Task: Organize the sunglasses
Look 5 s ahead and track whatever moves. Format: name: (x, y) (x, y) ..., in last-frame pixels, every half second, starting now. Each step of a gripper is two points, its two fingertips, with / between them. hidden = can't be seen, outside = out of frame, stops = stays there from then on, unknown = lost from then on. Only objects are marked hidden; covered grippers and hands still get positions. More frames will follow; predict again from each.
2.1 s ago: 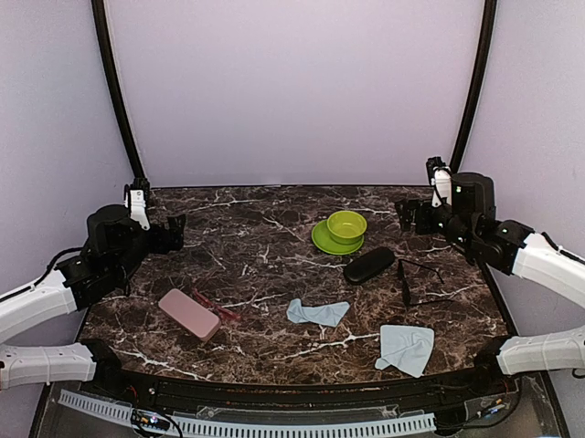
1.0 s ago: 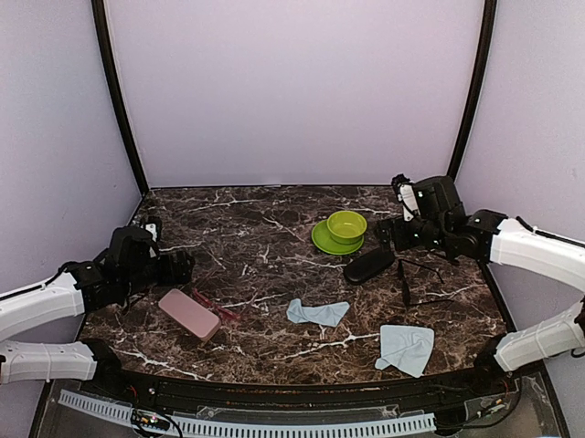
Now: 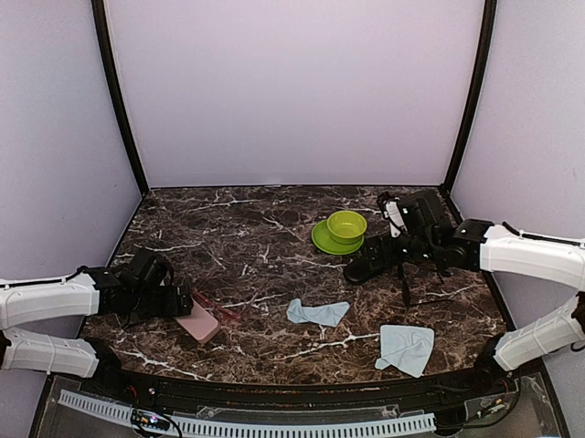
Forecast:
pink glasses case: (189, 315) (193, 315) (196, 316) (200, 301) (206, 278) (262, 267) (272, 267) (282, 267) stops
translucent pink sunglasses: (219, 303) (225, 301) (230, 299) stops
robot's left gripper: (161, 307)/(192, 303) (175, 308)/(207, 304) (181, 317)/(216, 315) (172, 324)/(200, 323) (199, 283)/(224, 282) (256, 271)/(271, 275) (269, 271)/(280, 275) (278, 274)/(284, 277) (281, 275)/(285, 278) (281, 274)/(284, 278) (275, 278)/(284, 279)
robot's right gripper: (361, 249)/(396, 237) (361, 253)/(396, 242) (359, 253)/(394, 242) (358, 256)/(393, 244) (320, 259)/(350, 246) (289, 258)/(304, 245) (283, 258)/(293, 242) (289, 271)/(287, 258) (291, 268)/(288, 258) (292, 266)/(289, 259) (293, 264)/(293, 262)

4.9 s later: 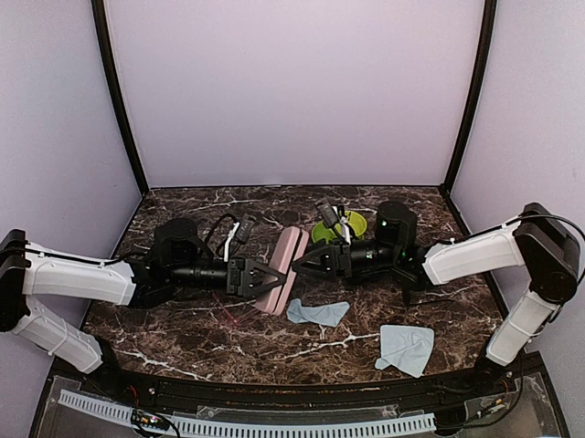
pink glasses case: (282, 271) (276, 268) (277, 272) (276, 273) (274, 275) (272, 277) (272, 279) (276, 279) (282, 277) (281, 277) (279, 275)
robot's left gripper: (278, 278)/(285, 280) (272, 276)/(283, 277) (272, 280)/(283, 283) (271, 280)/(283, 283) (268, 283)/(282, 285) (265, 282)/(282, 286) (265, 285)/(283, 291) (264, 284)/(282, 290) (264, 279)/(272, 286) (263, 279)/(269, 286) (257, 276)/(265, 283)
robot's right gripper: (293, 267)/(292, 261) (293, 258)/(293, 257) (299, 256)/(303, 251) (289, 255)/(295, 251) (287, 256)/(293, 254) (286, 257)/(293, 258) (284, 259)/(290, 261) (287, 259)/(291, 259) (301, 263)/(302, 262) stops

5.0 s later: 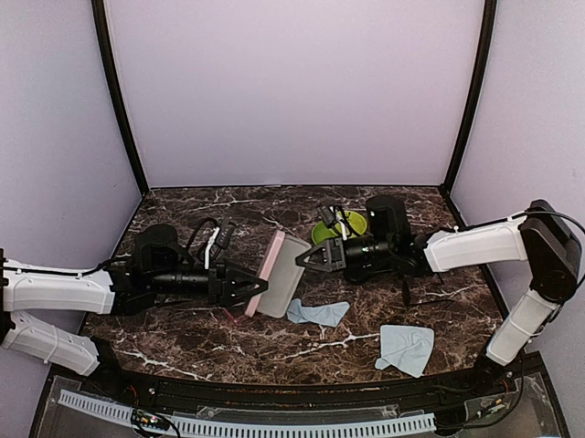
pink glasses case: (278, 275) (295, 271) (300, 268) (302, 267) (305, 269) (307, 273) (309, 290) (306, 292) (293, 274) (289, 266) (291, 266)
robot's left gripper: (258, 276)/(265, 283) (248, 272)/(267, 281) (269, 265)/(291, 277) (276, 270)/(291, 279) (273, 270)/(288, 279) (266, 259)/(293, 280) (247, 245)/(270, 260) (250, 254)/(270, 267) (262, 262)/(285, 275) (264, 271)/(276, 278) (263, 267)/(270, 271)
robot's right gripper: (300, 261)/(301, 261) (320, 262)/(322, 263) (320, 260)/(323, 261) (322, 260)/(325, 262) (320, 262)/(323, 263) (323, 259)/(325, 259) (320, 266)/(321, 265) (317, 266)/(318, 265) (306, 256)/(308, 257) stops

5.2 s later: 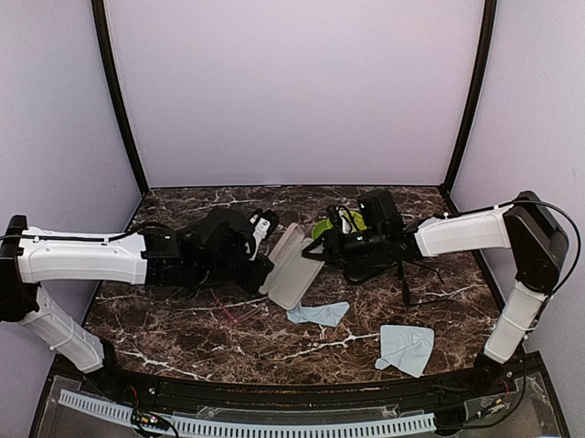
pink glasses case: (292, 266) (287, 252) (295, 254) (303, 257) (299, 261) (297, 260) (296, 257) (294, 266) stops
robot's left gripper: (265, 261)/(271, 265) (262, 240)/(268, 244) (276, 237)/(279, 242) (291, 239)/(292, 244) (289, 243)/(289, 248) (287, 235)/(289, 249) (287, 246)/(290, 258) (281, 271)/(284, 281) (279, 263)/(284, 276) (292, 282)/(298, 300) (297, 285)/(304, 303)
robot's right gripper: (304, 254)/(312, 259) (313, 249)/(332, 259) (339, 257)/(358, 265) (342, 262)/(361, 270) (341, 265)/(359, 272) (341, 268)/(359, 276) (340, 268)/(358, 276) (339, 270)/(357, 279) (337, 277)/(354, 283) (339, 297)/(354, 295) (340, 305)/(349, 302)

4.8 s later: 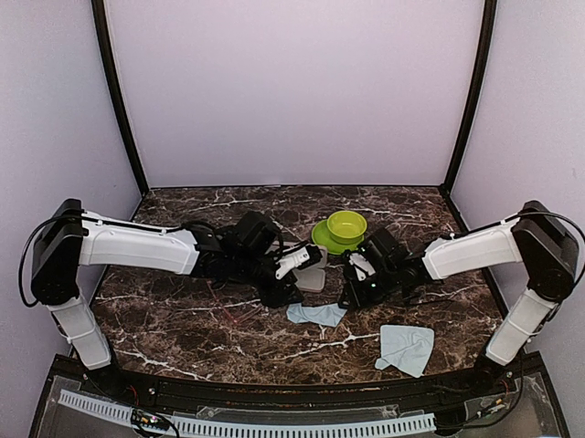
crumpled light blue cloth: (317, 313) (317, 313) (317, 313) (318, 314) (318, 314) (323, 306) (327, 298) (328, 308) (328, 318) (329, 328) (330, 339)
robot's left gripper: (295, 282)/(303, 301) (303, 293)/(310, 310) (321, 297)/(326, 311) (327, 307)/(330, 316) (331, 309)/(332, 313) (329, 306)/(330, 307) (330, 279)/(331, 281) (326, 274)/(327, 275) (311, 271)/(312, 272) (337, 319)/(338, 322) (332, 349)/(338, 366)
robot's right gripper: (340, 305)/(351, 302) (342, 304)/(344, 303) (345, 305)/(346, 304) (346, 307)/(346, 307) (346, 307)/(346, 307) (349, 294)/(349, 294) (352, 285)/(352, 285) (346, 280)/(359, 279) (346, 276)/(360, 274) (355, 277)/(369, 275) (359, 281)/(373, 280)

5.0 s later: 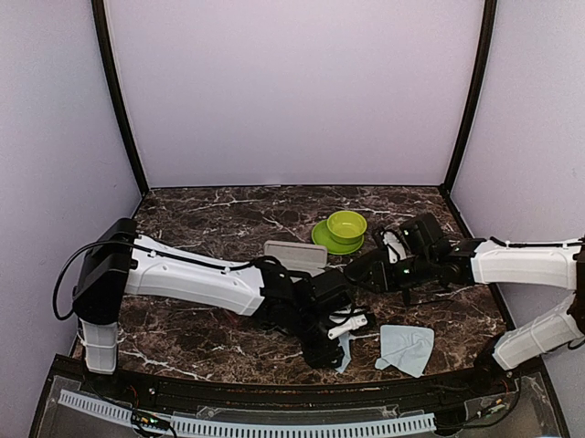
crumpled light blue cloth: (330, 339) (330, 339) (330, 339) (330, 339) (330, 339) (329, 340) (325, 342) (319, 344) (312, 346) (311, 348) (310, 351)
robot's left gripper: (332, 347)/(338, 366) (318, 290)/(330, 302) (320, 299)/(331, 310) (320, 305)/(329, 315) (326, 310)/(331, 316) (324, 315)/(324, 316) (323, 310)/(324, 311) (294, 329)/(295, 330) (283, 343)/(284, 344) (288, 358)/(289, 359) (285, 367)/(286, 367)
robot's right gripper: (359, 283)/(373, 281) (359, 291)/(373, 290) (358, 295)/(371, 294) (356, 296)/(369, 295) (357, 298)/(370, 296) (357, 298)/(370, 297) (356, 301)/(369, 300) (355, 301)/(368, 299) (352, 304)/(365, 302) (337, 311)/(349, 309) (319, 314)/(331, 311)

